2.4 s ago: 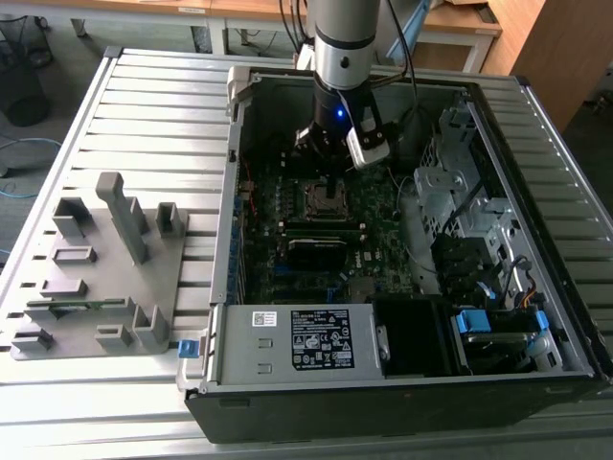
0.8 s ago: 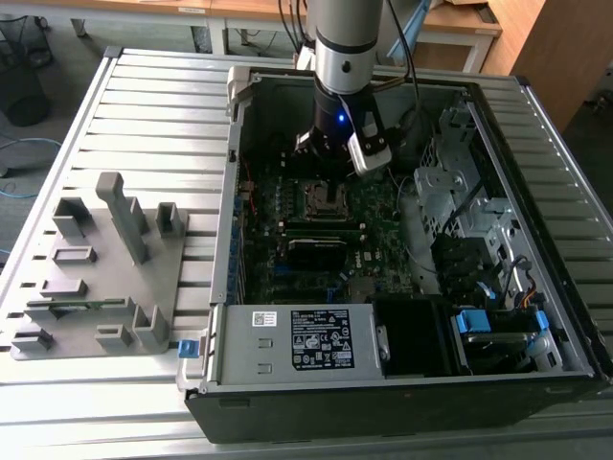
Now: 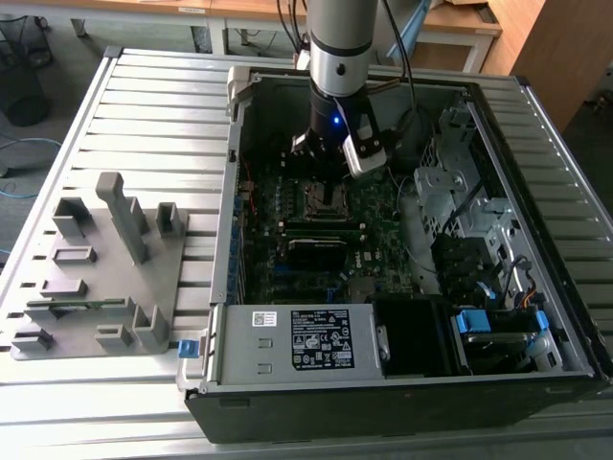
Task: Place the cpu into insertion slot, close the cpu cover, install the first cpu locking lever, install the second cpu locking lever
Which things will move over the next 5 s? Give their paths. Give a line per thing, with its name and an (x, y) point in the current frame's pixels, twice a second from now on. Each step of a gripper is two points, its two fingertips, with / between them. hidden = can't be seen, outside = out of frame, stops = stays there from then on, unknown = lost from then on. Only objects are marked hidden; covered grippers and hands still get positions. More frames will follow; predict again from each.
metal cpu locking lever: (334, 208) (332, 209) (331, 209) (330, 211) (329, 212) (327, 213) stops
black robot gripper: (325, 204)/(329, 204) (321, 205)/(326, 205) (318, 207)/(323, 207) (316, 209)/(321, 209) (315, 211)/(319, 211) (313, 214)/(318, 214) (312, 217)/(317, 217) stops

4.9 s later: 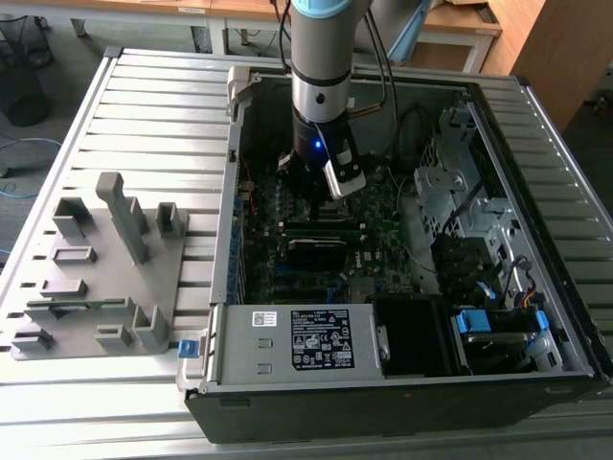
black robot gripper: (311, 219)/(316, 219) (311, 221)/(315, 221) (310, 222)/(315, 222) (310, 220)/(314, 220) (308, 219)/(313, 219) (306, 219)/(311, 219) (304, 219)/(308, 219) stops

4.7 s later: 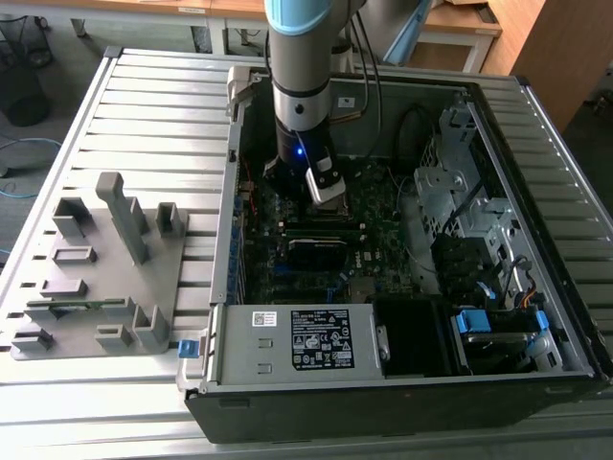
black robot gripper: (299, 220)/(304, 220) (299, 221)/(304, 221) (299, 221)/(304, 221) (299, 219)/(304, 219) (299, 216)/(304, 216) (299, 213)/(304, 213) (300, 210)/(304, 210) (300, 207)/(305, 207) (302, 206)/(307, 206) (305, 206)/(310, 206) (309, 206)/(314, 206)

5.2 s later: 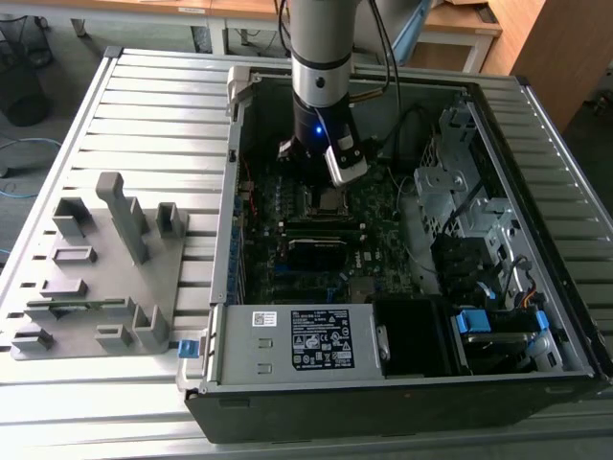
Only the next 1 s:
black robot gripper: (313, 206)/(318, 206) (322, 206)/(326, 206) (326, 205)/(331, 205)

